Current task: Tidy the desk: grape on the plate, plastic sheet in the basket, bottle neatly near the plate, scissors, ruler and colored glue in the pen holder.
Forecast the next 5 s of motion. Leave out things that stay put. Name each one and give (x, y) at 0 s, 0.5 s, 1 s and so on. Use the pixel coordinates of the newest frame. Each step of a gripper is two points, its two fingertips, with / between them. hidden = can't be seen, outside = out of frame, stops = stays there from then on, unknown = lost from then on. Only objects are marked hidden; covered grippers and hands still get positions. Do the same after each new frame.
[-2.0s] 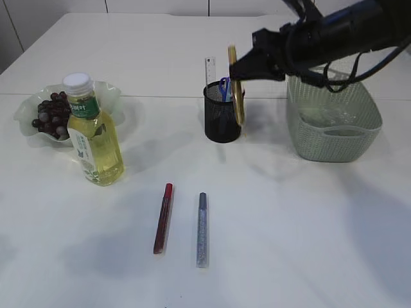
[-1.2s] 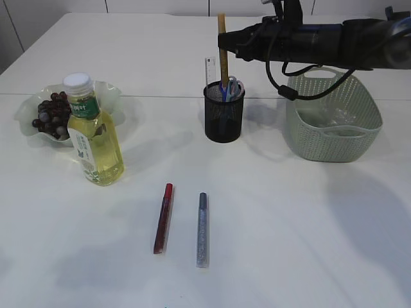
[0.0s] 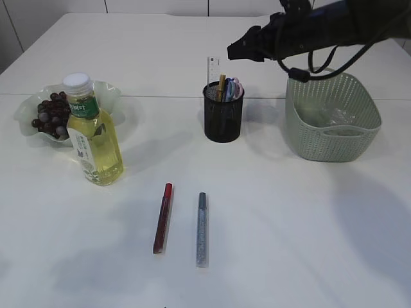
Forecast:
robot's right gripper: (227, 53)/(237, 53) (225, 61)/(241, 61) (189, 144)/(209, 142) (177, 206)/(197, 202) (183, 207)/(203, 202) (189, 213)/(208, 208) (190, 216)/(209, 212) (189, 218)/(208, 214) (191, 218)/(209, 214) (196, 218)/(206, 216) (194, 215)/(200, 213)

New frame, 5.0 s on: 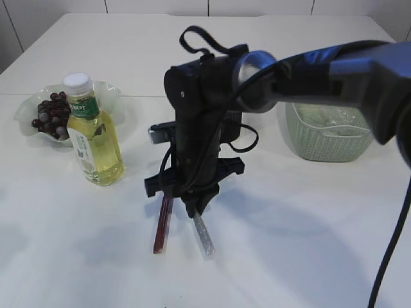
silver glitter glue pen: (199, 223) (203, 130) (210, 90) (216, 53) (215, 82) (214, 106) (214, 106) hidden hidden hidden hidden
robot's right gripper: (192, 211)/(198, 209) (195, 122)/(199, 123) (207, 36)/(209, 37) (212, 40)/(216, 39) (210, 63)/(217, 60) (211, 44)/(225, 43) (219, 35)/(241, 40) (160, 108)/(191, 110) (153, 182)/(181, 183) (147, 203)/(175, 204) (148, 206)/(175, 206)

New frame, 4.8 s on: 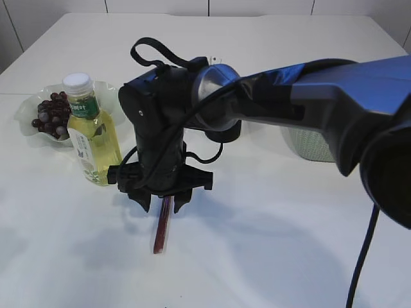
red glitter glue pen: (163, 218) (163, 218) (163, 218) (163, 218) (166, 212) (176, 184) (187, 140) (194, 80) (211, 38) (214, 41) (216, 68)
robot's right gripper: (148, 206)/(175, 206) (150, 212)/(176, 211) (150, 212)/(176, 211) (155, 215)/(171, 214) (158, 216)/(168, 215) (163, 194)/(173, 194) (185, 140)/(195, 142) (187, 73)/(193, 78) (211, 34)/(215, 35) (210, 42)/(215, 41) (210, 62)/(215, 61)

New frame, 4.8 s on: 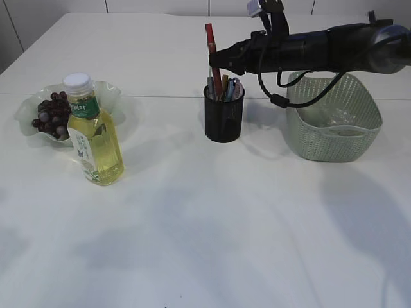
red glitter glue pen: (214, 62) (220, 82) (226, 101) (229, 109) stops
robot's right gripper: (210, 58)/(214, 56) (209, 64)/(216, 61) (214, 47)/(226, 46) (309, 25)/(331, 26) (367, 33)/(394, 31) outside outside stops

